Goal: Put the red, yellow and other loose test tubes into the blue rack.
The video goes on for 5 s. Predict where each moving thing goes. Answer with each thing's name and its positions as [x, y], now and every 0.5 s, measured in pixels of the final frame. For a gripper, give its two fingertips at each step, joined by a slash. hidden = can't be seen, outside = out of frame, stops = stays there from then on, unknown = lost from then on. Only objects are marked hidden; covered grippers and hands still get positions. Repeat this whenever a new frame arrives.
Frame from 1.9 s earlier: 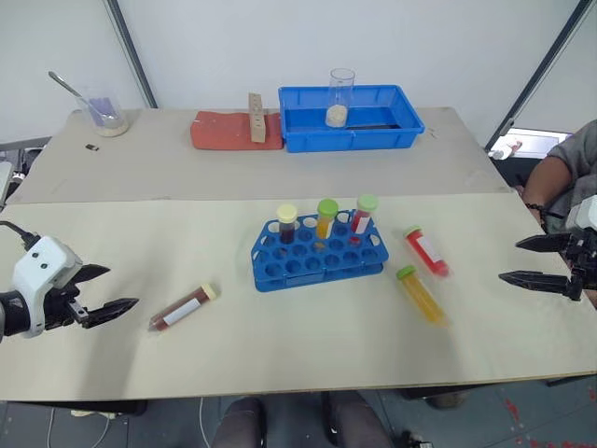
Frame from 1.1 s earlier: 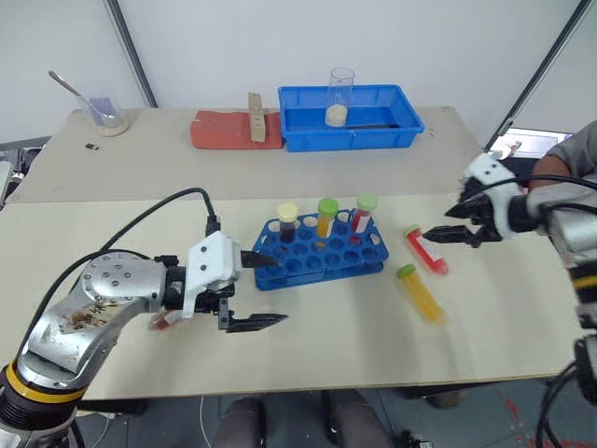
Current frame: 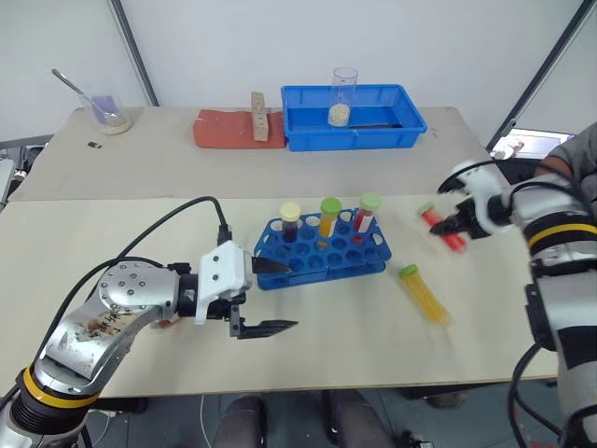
red test tube with green cap: [443, 229] [409, 214] [382, 228] [371, 229] [370, 226] [377, 227] [377, 236] [375, 246] stops
left gripper: [298, 322]/[291, 269] [293, 312]/[285, 259] [297, 321]/[288, 269] [296, 322]/[286, 272] [301, 313]/[287, 265] [305, 304]/[289, 257] [311, 300]/[294, 253] [306, 316]/[293, 265] [298, 345]/[293, 287] [306, 355]/[301, 296] [304, 356]/[299, 297]
right gripper: [429, 231]/[440, 222] [394, 214]/[415, 203] [368, 227]/[388, 217] [359, 227]/[378, 217] [359, 221]/[378, 215] [364, 221]/[386, 219] [362, 234]/[389, 229] [375, 267]/[410, 250] [403, 286]/[431, 267] [408, 285]/[425, 273] [402, 282]/[414, 273]

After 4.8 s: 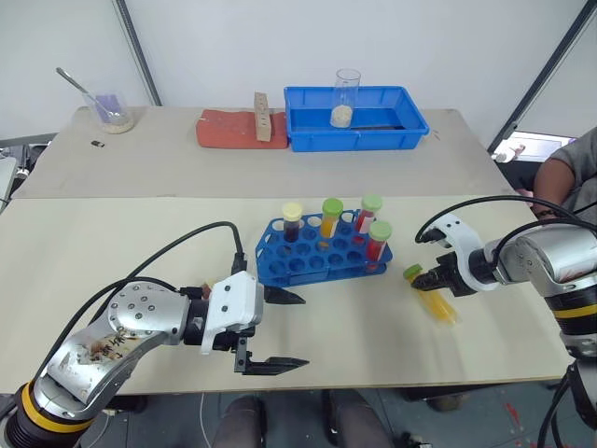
yellow test tube with green cap: [431, 294] [392, 281] [347, 252] [333, 232] [334, 234] [337, 244] [337, 251] [340, 252] stops
brown test tube with cream cap: [184, 308] [184, 308] [184, 308] [184, 308] [184, 308] [184, 308] [184, 308] [188, 304] [190, 300] [192, 296] [242, 271]
left gripper: [310, 361]/[306, 301] [286, 337]/[277, 284] [270, 315]/[257, 266] [281, 311]/[267, 262] [287, 309]/[273, 259] [288, 305]/[273, 256] [239, 299]/[222, 256] [204, 304]/[189, 266] [203, 305]/[192, 277] [206, 299]/[199, 284] [256, 271]/[246, 258]
right gripper: [410, 285]/[422, 276] [376, 273]/[390, 261] [334, 242]/[353, 231] [321, 220]/[342, 214] [323, 222]/[343, 216] [320, 235]/[350, 224] [333, 275]/[356, 242] [333, 320]/[339, 269] [325, 329]/[327, 274] [326, 318]/[330, 266] [342, 310]/[351, 261]

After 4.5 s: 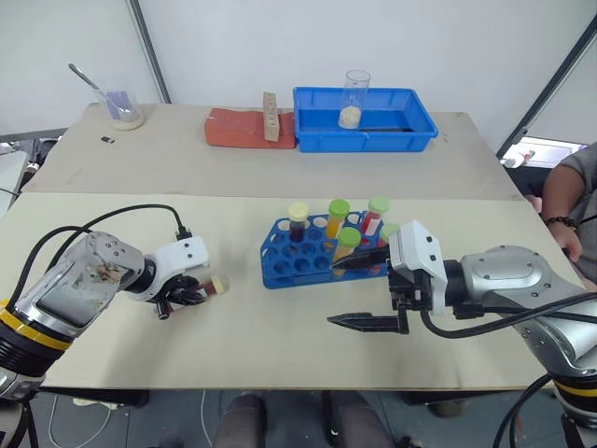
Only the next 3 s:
brown test tube with cream cap: [192, 296] [242, 271] [292, 245] [312, 237] [309, 241] [306, 248] [303, 255]
left gripper: [206, 299]/[199, 284] [256, 271]/[246, 258] [306, 244]/[293, 232] [326, 236]/[312, 224] [315, 244]/[300, 229] [269, 266]/[250, 242] [224, 287]/[201, 254]
right gripper: [326, 318]/[330, 266] [342, 310]/[351, 261] [357, 302]/[372, 256] [363, 296]/[383, 252] [368, 290]/[390, 249] [391, 296]/[407, 253] [414, 302]/[424, 256]

